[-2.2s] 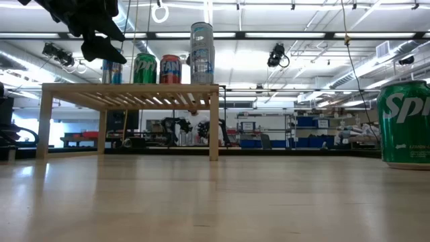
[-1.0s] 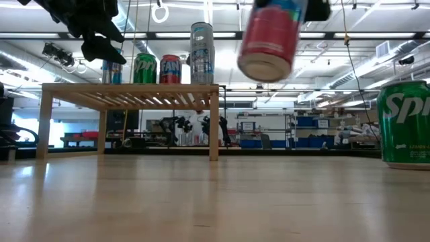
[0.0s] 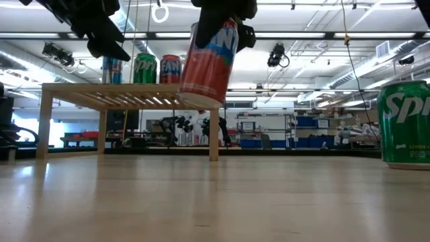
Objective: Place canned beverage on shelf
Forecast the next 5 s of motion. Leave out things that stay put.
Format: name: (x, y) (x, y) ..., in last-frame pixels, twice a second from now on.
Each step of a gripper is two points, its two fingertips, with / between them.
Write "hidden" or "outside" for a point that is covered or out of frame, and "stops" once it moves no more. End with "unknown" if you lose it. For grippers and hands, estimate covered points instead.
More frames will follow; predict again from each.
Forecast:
red Fanta can: (210, 63) (212, 67) (186, 63) (172, 58) (166, 36) (170, 36) (166, 34) (163, 32) (160, 32) (159, 35) (158, 39)
robot's left gripper: (129, 59)/(124, 41) (135, 52)/(131, 32) (133, 49)/(126, 26) (134, 47)/(124, 25) (138, 49)/(132, 26) (151, 47)/(144, 25) (164, 55)/(157, 31) (160, 54)/(146, 25) (157, 42)/(136, 7) (157, 46)/(138, 12) (157, 50)/(140, 19)
robot's right gripper: (202, 44)/(215, 66) (207, 53)/(219, 71) (180, 47)/(194, 68) (166, 39)/(180, 63) (161, 16)/(172, 42) (166, 15)/(176, 39) (165, 15)/(175, 40) (161, 20)/(170, 47) (157, 13)/(166, 43) (154, 12)/(163, 41) (154, 19)/(164, 45)

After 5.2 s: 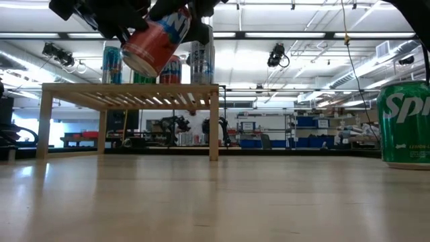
red Fanta can: (158, 40) (159, 44) (158, 44) (153, 38) (153, 38) (153, 38) (153, 38) (154, 37) (152, 35) (150, 34) (148, 33)
robot's left gripper: (160, 54)/(145, 25) (160, 56)/(147, 30) (162, 60)/(147, 29) (165, 60)/(151, 30) (168, 59)/(158, 33) (167, 61)/(159, 32) (167, 59)/(159, 34) (167, 58)/(160, 36) (166, 51)/(160, 30) (167, 46)/(167, 29) (159, 49)/(160, 34)
robot's right gripper: (154, 19)/(165, 45) (155, 21)/(166, 46) (154, 23)/(166, 47) (147, 14)/(160, 40) (147, 15)/(160, 40) (147, 14)/(160, 40) (147, 14)/(160, 40) (147, 12)/(160, 41) outside/(171, 20) outside outside

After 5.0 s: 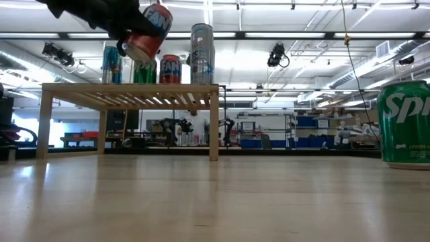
red Fanta can: (148, 33) (137, 47) (145, 44) (154, 51) (159, 57) (161, 60) (161, 61) (161, 61) (164, 62) stops
robot's left gripper: (159, 49)/(160, 34) (150, 61)/(150, 46) (159, 54)/(157, 41) (168, 58)/(168, 47) (171, 70)/(172, 60) (171, 72)/(173, 61) (171, 72)/(173, 61) (172, 74)/(175, 63) (178, 75)/(179, 65) (175, 80)/(179, 71) (175, 81)/(178, 71)

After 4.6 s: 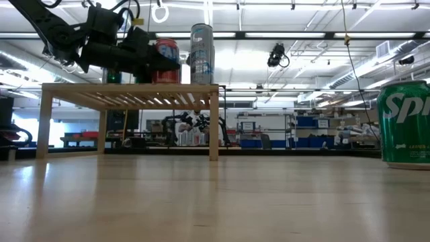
robot's left gripper: (175, 80)/(179, 71) (175, 81)/(178, 71) (175, 81)/(178, 71) (175, 81)/(178, 71) (176, 80)/(179, 70) (175, 81)/(178, 71) (175, 83)/(178, 73) (171, 90)/(176, 80) (165, 82)/(169, 72) (164, 73)/(168, 62) (166, 62)/(170, 51)

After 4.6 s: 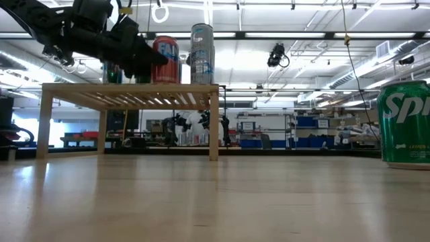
red Fanta can: (165, 61) (165, 62) (165, 62) (165, 62) (165, 62) (160, 61) (155, 60) (155, 58) (163, 58) stops
robot's left gripper: (164, 71)/(168, 60) (166, 61)/(170, 49) (166, 61)/(170, 50) (165, 63)/(168, 52) (165, 62)/(167, 53) (165, 61)/(166, 53) (159, 60)/(154, 50) (159, 57)/(154, 48) (167, 58)/(162, 48) (166, 61)/(162, 52) (166, 63)/(161, 51)

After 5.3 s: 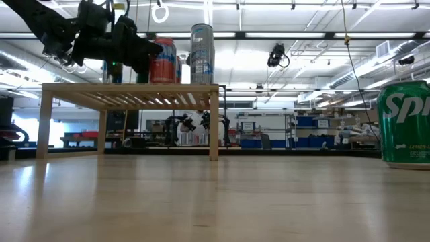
robot's left gripper: (167, 61)/(162, 49) (166, 53)/(162, 40) (157, 26)/(148, 8) outside outside outside (141, 1)/outside (145, 15)/outside (141, 10)/outside (137, 8)/outside (134, 5)/outside
robot's right gripper: outside outside outside outside outside outside outside (278, 18)/(300, 23) (311, 35)/(332, 39) (319, 46)/(339, 48) (320, 48)/(336, 53)

